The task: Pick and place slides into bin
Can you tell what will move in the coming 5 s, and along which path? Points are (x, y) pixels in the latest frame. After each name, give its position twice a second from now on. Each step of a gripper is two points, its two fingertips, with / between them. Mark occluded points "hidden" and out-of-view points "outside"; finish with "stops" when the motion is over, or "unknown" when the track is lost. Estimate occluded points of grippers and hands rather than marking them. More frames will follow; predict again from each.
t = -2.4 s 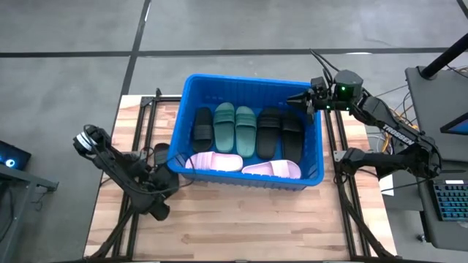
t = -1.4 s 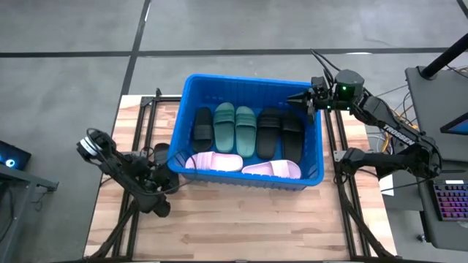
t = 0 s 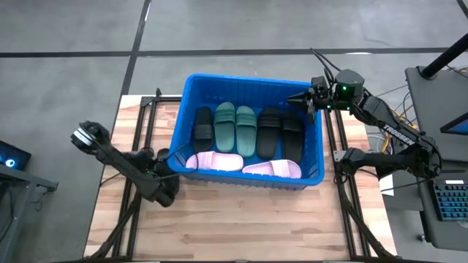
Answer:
black slide sandal: (165, 175) (159, 188) (162, 205) (184, 179) (201, 144) (201, 138) (202, 132) (202, 129) stops
robot's left gripper: (162, 162)/(162, 162) (156, 175)/(156, 175) (163, 193)/(163, 193) (190, 164)/(190, 164) (201, 113)/(201, 113) (206, 95)/(206, 95) (204, 101)/(204, 101) (197, 105)/(197, 105) (200, 109)/(200, 109) (200, 105)/(202, 111) (205, 101)/(209, 110)

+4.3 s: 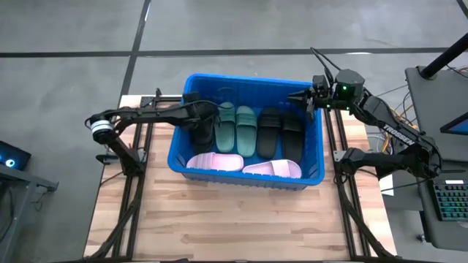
robot's left gripper: (200, 108)/(201, 110) (198, 102)/(201, 110) (218, 98)/(218, 104) (194, 109)/(194, 109) (174, 129)/(174, 129) (169, 131)/(169, 131) (178, 138)/(178, 138) (178, 138)/(178, 138) (178, 138)/(178, 138) (178, 138)/(178, 138) (180, 147)/(180, 147)
robot's right gripper: (287, 98)/(287, 96) (287, 98)/(287, 96) (287, 98)/(287, 96) (287, 98)/(287, 96) (287, 98)/(287, 96) (287, 98)/(287, 96) (287, 98)/(287, 97) (289, 103)/(289, 102) (305, 128)/(305, 128) (312, 137)/(312, 137) (307, 145)/(307, 145)

